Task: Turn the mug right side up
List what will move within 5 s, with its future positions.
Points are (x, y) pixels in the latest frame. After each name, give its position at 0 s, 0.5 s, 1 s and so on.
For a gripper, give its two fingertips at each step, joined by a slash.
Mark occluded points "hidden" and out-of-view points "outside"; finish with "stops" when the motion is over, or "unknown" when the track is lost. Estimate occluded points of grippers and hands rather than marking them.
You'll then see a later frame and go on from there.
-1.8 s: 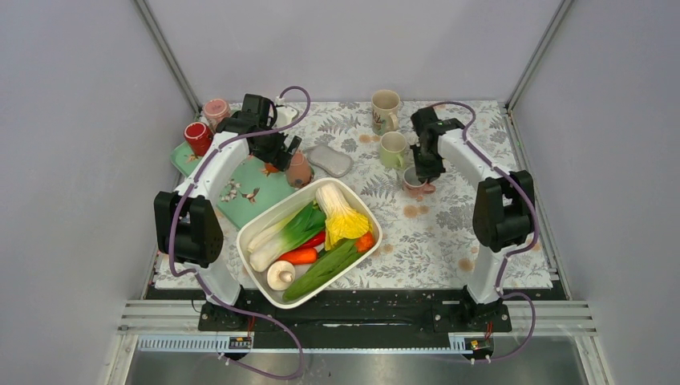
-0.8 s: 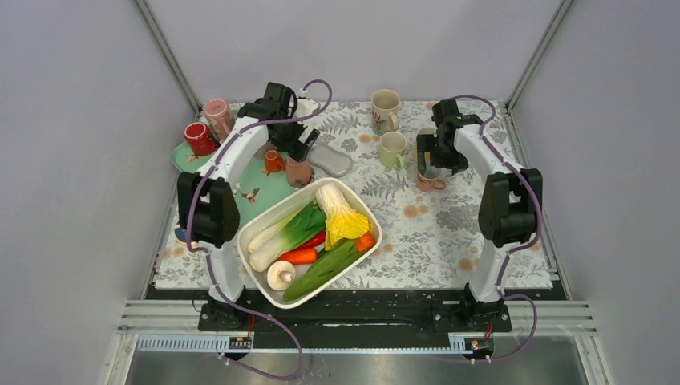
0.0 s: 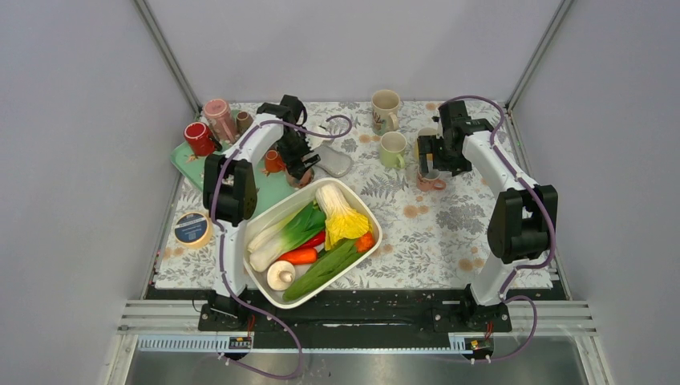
salmon floral mug: (300, 171) (305, 159) (311, 149) (322, 141) (330, 134) (369, 117) (440, 120) (475, 145) (474, 148) stops
robot's left gripper: (293, 161)/(301, 179) (294, 158)/(303, 174) (298, 142)/(311, 155) (306, 132)/(320, 145) (318, 131)/(329, 145) (303, 125)/(321, 143) (271, 136)/(295, 155) (261, 144)/(285, 164) (252, 146)/(272, 163) (277, 156)/(276, 177) (283, 153)/(279, 172)
robot's right gripper: (423, 176)/(452, 174) (418, 173)/(446, 173) (362, 162)/(385, 160) (340, 145)/(354, 152) (326, 132)/(327, 137) (342, 132)/(343, 133) (445, 107)/(448, 107) (462, 147)/(464, 148) (452, 152)/(462, 154) (453, 138)/(481, 142) (454, 143)/(483, 148)

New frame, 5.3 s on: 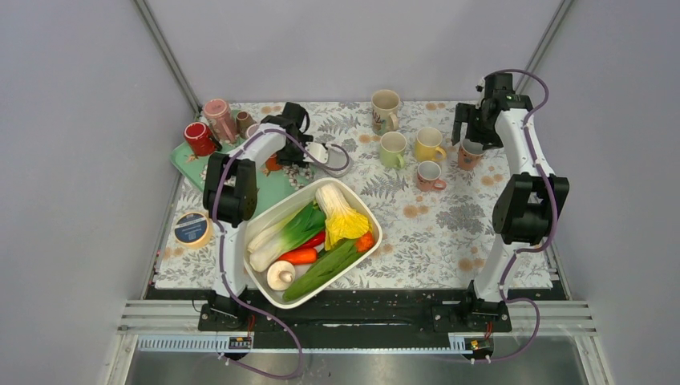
small orange cup: (273, 162) (273, 162) (271, 157) (303, 142) (321, 147) (342, 150) (393, 194) (403, 203) stops
robot's left gripper: (288, 149)/(285, 164) (283, 165)/(282, 167) (285, 154)/(286, 157) (313, 126)/(315, 127) (334, 130)/(336, 131) (323, 125)/(340, 137) (266, 113)/(287, 135) (261, 124)/(273, 147) (275, 123)/(278, 146) (273, 143)/(273, 145) (277, 139)/(279, 142)
robot's right gripper: (453, 144)/(482, 148) (451, 147)/(479, 151) (448, 142)/(477, 147) (356, 159)/(379, 146) (319, 159)/(333, 149) (334, 158)/(335, 157) (385, 201)/(387, 200) (395, 212)/(397, 211) (393, 218)/(407, 210) (395, 213)/(411, 204) (394, 209)/(420, 194)

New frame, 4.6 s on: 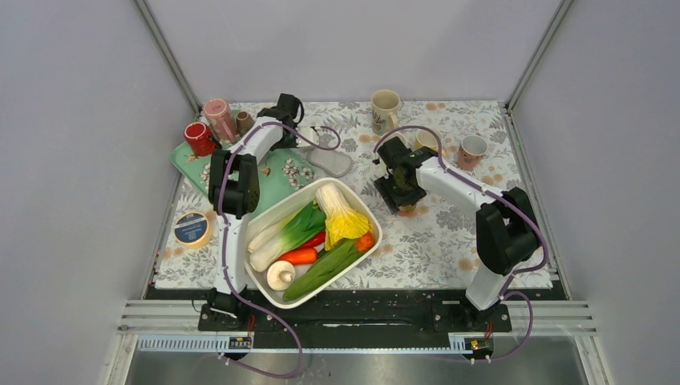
lilac mug with black handle: hidden hidden hidden (318, 146) (360, 155) (434, 177) (471, 191) stops
robot's left gripper: (273, 143)/(273, 146) (279, 131)/(281, 133) (311, 117)/(313, 119) (327, 121)/(329, 123) (325, 115)/(338, 130) (279, 112)/(303, 134) (258, 120)/(278, 144) (259, 138)/(267, 162) (257, 108)/(261, 134) (233, 102)/(258, 114) (233, 115)/(258, 118)
robot's right gripper: (395, 213)/(412, 204) (390, 205)/(416, 191) (345, 170)/(364, 161) (322, 155)/(332, 154) (324, 152)/(325, 152) (445, 167)/(449, 168) (455, 197)/(459, 197) (450, 194)/(467, 198) (452, 185)/(474, 190) stops

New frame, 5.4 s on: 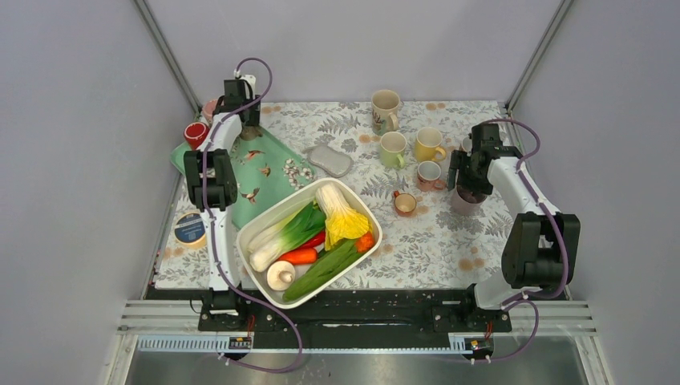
brown striped cup: (250, 129) (252, 139) (266, 127) (304, 121) (317, 124) (319, 120) (320, 126) (352, 150) (409, 191) (432, 208) (436, 207)
robot's left gripper: (238, 119)/(254, 120) (241, 130)/(257, 131) (256, 115)/(271, 115) (295, 104)/(309, 107) (309, 109)/(321, 111) (314, 106)/(324, 107) (314, 108)/(323, 107) (280, 91)/(293, 91) (238, 104)/(266, 116) (225, 117)/(253, 131) (207, 125)/(236, 137)
robot's right gripper: (449, 189)/(473, 193) (445, 182)/(471, 187) (363, 163)/(384, 162) (323, 124)/(330, 135) (319, 110)/(317, 116) (322, 109)/(322, 109) (324, 113)/(324, 113) (327, 131)/(328, 131) (405, 173)/(406, 173) (427, 215)/(427, 215) (416, 211)/(436, 208)

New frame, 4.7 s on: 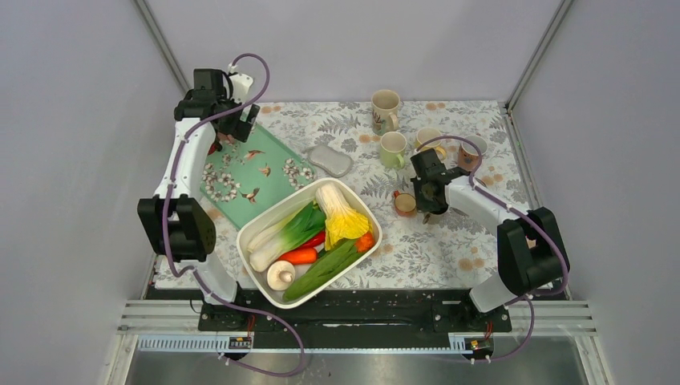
tall pink patterned mug: (220, 119) (220, 119) (223, 119) (226, 119) (229, 121) (233, 130) (237, 140) (248, 147) (260, 153) (271, 150) (281, 143)
robot's left gripper: (216, 121)/(245, 134) (203, 128)/(231, 136) (223, 132)/(239, 128) (223, 127)/(236, 123) (231, 127)/(233, 126) (234, 167)/(249, 162) (238, 165)/(241, 164) (248, 159)/(252, 158) (271, 156)/(274, 156) (278, 140)/(281, 138) (288, 136)/(291, 134)
robot's right gripper: (425, 210)/(425, 210) (417, 210)/(442, 206) (421, 202)/(448, 199) (425, 202)/(452, 199) (423, 201)/(450, 198) (422, 200)/(449, 197) (420, 203)/(447, 199) (392, 194)/(415, 190) (326, 183)/(343, 179) (295, 186)/(318, 165) (283, 182)/(307, 161)

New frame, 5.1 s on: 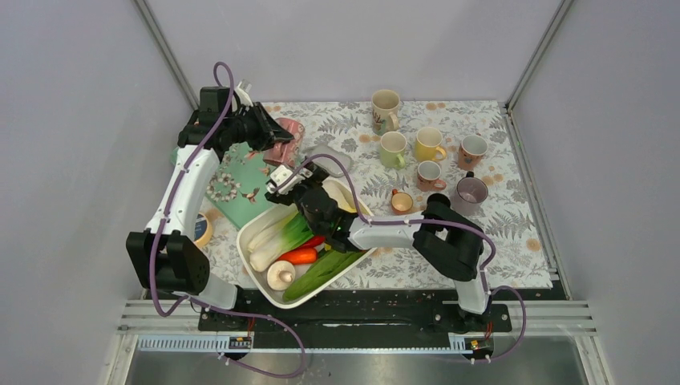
tall pink patterned mug: (283, 141) (292, 139) (313, 148) (359, 138) (412, 115) (450, 97) (460, 117) (456, 124) stops
robot's left gripper: (290, 138)/(293, 136) (298, 139)/(300, 137) (291, 142)/(302, 132) (233, 103)/(264, 103) (220, 125)/(250, 129) (210, 135)/(241, 141) (207, 139)/(238, 145) (204, 142)/(234, 147) (189, 136)/(219, 141) (187, 151)/(213, 142) (189, 142)/(212, 128)
robot's right gripper: (282, 176)/(306, 156) (296, 152)/(314, 141) (322, 148)/(325, 146) (369, 152)/(372, 150) (422, 142)/(425, 141) (464, 99)/(468, 99) (474, 119)/(477, 119) (465, 127)/(469, 128) (457, 113)/(481, 117) (467, 111)/(498, 117) (469, 129)/(500, 136)

